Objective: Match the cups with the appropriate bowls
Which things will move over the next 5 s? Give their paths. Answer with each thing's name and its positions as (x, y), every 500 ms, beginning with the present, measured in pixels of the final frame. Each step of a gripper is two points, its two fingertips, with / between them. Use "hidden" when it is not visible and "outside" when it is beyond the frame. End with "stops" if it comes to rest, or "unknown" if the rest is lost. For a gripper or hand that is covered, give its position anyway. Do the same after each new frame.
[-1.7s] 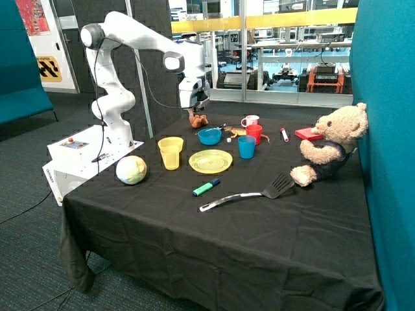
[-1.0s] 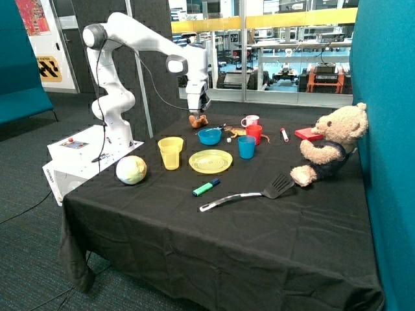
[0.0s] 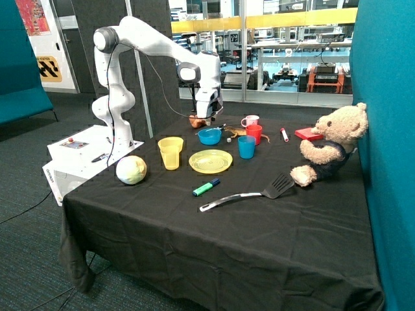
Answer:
gripper: (210, 125)/(214, 122) (213, 124)/(217, 121) (215, 126)/(222, 122) (217, 130)/(224, 126) (219, 133)/(227, 129) (224, 127)/(231, 124) (229, 126)/(236, 122) (231, 130)/(238, 127) (232, 136)/(239, 132) (232, 139)/(239, 135) (235, 140)/(242, 136)

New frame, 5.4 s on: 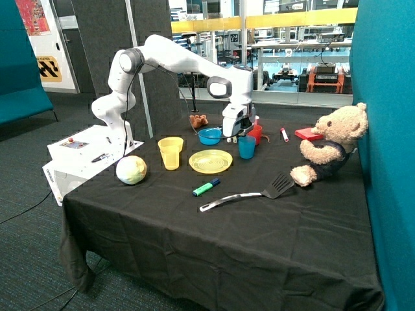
blue cup: (246, 147) (246, 147) (246, 147) (246, 147) (246, 147) (246, 147) (245, 145) (242, 145) (239, 140) (235, 133) (228, 127)
gripper: (237, 142)/(243, 138) (237, 144)/(243, 140) (238, 144)/(242, 141) (238, 145)/(243, 141) (238, 146)/(244, 141) (241, 144)/(242, 143) (240, 145)/(240, 145) (237, 144)/(238, 143) (235, 139)/(235, 139) (230, 131)/(231, 131) (223, 123)/(224, 123)

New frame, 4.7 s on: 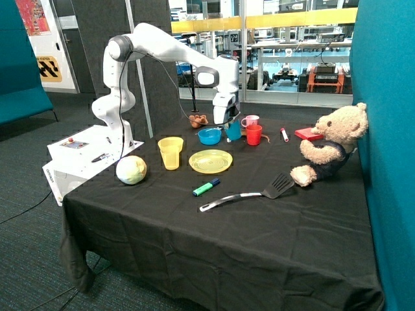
blue cup: (233, 130) (224, 126) (215, 122) (209, 120) (206, 122) (205, 128) (206, 130) stops
gripper: (228, 128)/(228, 128) (219, 121)/(219, 121) (211, 117)/(211, 117) (205, 118)/(205, 118) (203, 121)/(203, 121) (202, 126)/(202, 126) (203, 128)/(203, 128) (204, 128)/(204, 128) (204, 128)/(204, 128) (203, 130)/(205, 126) (202, 126)/(205, 121)

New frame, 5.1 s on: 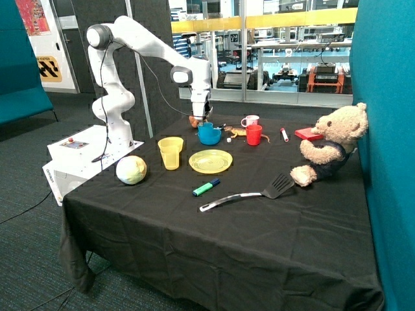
gripper: (202, 125)/(205, 120) (198, 124)/(201, 119) (193, 126)/(195, 121) (186, 129)/(189, 124) (180, 130)/(183, 125) (175, 133)/(179, 128) (170, 137)/(174, 132) (168, 141)/(173, 135) (169, 143)/(173, 138) (169, 147)/(173, 141) (171, 148)/(175, 143)

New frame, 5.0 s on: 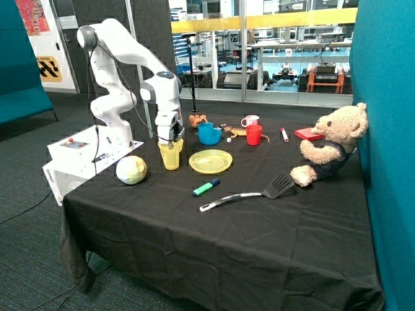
yellow cup: (171, 157) (171, 157) (171, 157) (171, 157) (171, 157) (171, 156) (172, 154) (174, 147) (176, 139) (177, 134) (175, 132)
gripper: (171, 148)/(175, 143) (172, 150)/(176, 145) (172, 152)/(176, 146) (173, 149)/(174, 148) (172, 148)/(172, 148) (172, 148)/(173, 148) (174, 146)/(174, 146) (175, 138)/(176, 138) (178, 130)/(178, 130) (179, 125)/(179, 125) (179, 123)/(179, 122)

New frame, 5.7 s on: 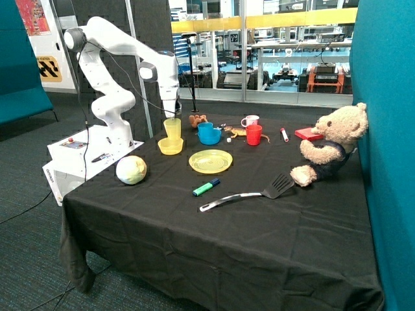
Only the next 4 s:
yellow cup: (172, 129) (171, 133) (169, 136) (169, 139) (169, 141) stops
gripper: (173, 121)/(173, 121) (169, 124)/(169, 124) (169, 129)/(169, 129) (169, 131)/(169, 131) (169, 132)/(170, 131) (170, 132)/(170, 131) (169, 131)/(169, 130) (164, 129)/(165, 125) (160, 130)/(163, 124)

